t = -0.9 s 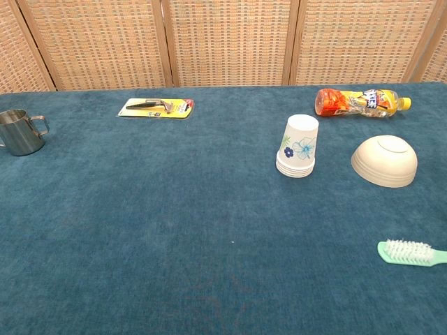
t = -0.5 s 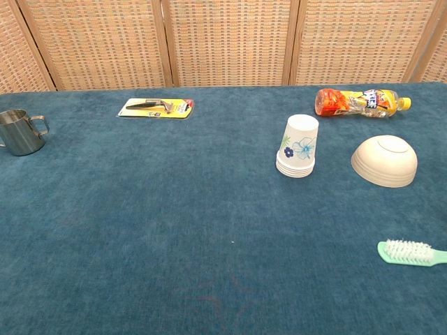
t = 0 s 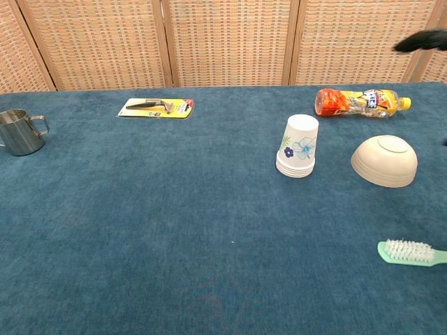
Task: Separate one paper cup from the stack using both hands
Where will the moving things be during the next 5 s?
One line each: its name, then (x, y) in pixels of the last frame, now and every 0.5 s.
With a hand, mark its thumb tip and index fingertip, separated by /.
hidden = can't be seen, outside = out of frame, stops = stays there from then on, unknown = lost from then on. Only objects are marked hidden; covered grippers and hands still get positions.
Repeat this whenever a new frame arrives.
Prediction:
stack of white floral paper cups: (298, 145) (298, 145) (298, 145) (300, 145) (286, 119) (256, 98) (199, 91) (182, 87) (186, 89) (190, 87) (193, 88)
single white floral paper cup: (297, 149) (297, 149) (297, 149) (299, 149) (283, 124) (250, 103) (193, 94) (176, 90) (180, 92) (184, 90) (186, 91)
left robot hand: outside outside outside outside outside (36, 83)/(48, 20) (107, 82)/(119, 26) (129, 100)/(138, 56) (141, 85)/(147, 61) (148, 84)/(156, 66) (151, 83)/(154, 71)
right robot hand: (444, 143)/(395, 48) (334, 133)/(306, 82) (301, 148)/(281, 113) (306, 147)/(295, 119) (295, 121)/(289, 91) (270, 94)/(275, 72) (211, 83)/(222, 70) (191, 80)/(205, 69) (195, 82)/(208, 71) (199, 80)/(212, 69) (203, 81)/(216, 70)

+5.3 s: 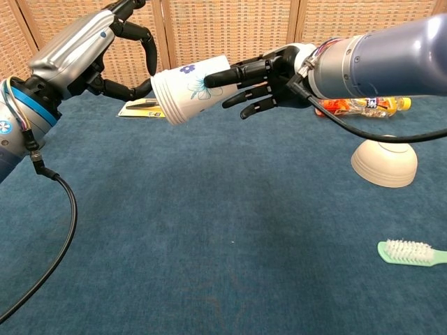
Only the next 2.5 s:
stack of white floral paper cups: (195, 89) (211, 79) (237, 85) (267, 118) (281, 144) (282, 149)
single white floral paper cup: (188, 91) (171, 96) (117, 100) (67, 126) (51, 149) (95, 181)
left robot hand: (153, 83)/(152, 74) (139, 84)/(138, 75) (84, 89)/(83, 79) (41, 107)/(43, 100) (22, 105)/(30, 90) (0, 63)/(20, 10)
right robot hand: (205, 82)/(218, 70) (219, 71)/(233, 61) (245, 80)/(256, 67) (276, 116)/(279, 86) (306, 135)/(290, 82) (351, 124)/(325, 43)

